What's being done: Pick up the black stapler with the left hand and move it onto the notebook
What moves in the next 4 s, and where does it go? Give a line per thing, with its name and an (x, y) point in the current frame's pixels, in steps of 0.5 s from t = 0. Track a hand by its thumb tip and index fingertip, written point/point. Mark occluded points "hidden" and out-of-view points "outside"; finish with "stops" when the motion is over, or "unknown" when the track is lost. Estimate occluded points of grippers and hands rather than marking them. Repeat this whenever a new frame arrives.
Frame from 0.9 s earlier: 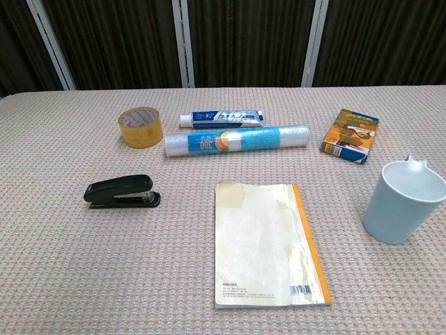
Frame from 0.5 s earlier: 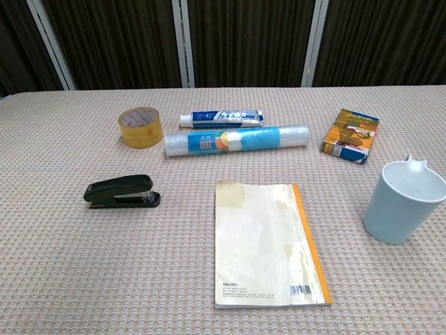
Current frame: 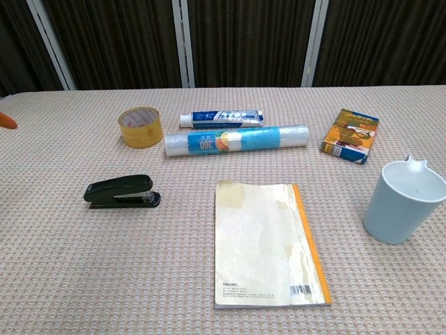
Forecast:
black stapler: (122, 192) (122, 192) (122, 192) (123, 192) (134, 180) (192, 158) (268, 189) (279, 209) (279, 216)
left robot hand: (0, 174)/(17, 127) (61, 199)/(80, 157) (109, 208)/(127, 175) (130, 198)/(140, 175) (142, 185)/(150, 162) (200, 164)/(209, 140) (276, 194)/(286, 170) (286, 213)/(296, 190) (277, 228)/(311, 165)

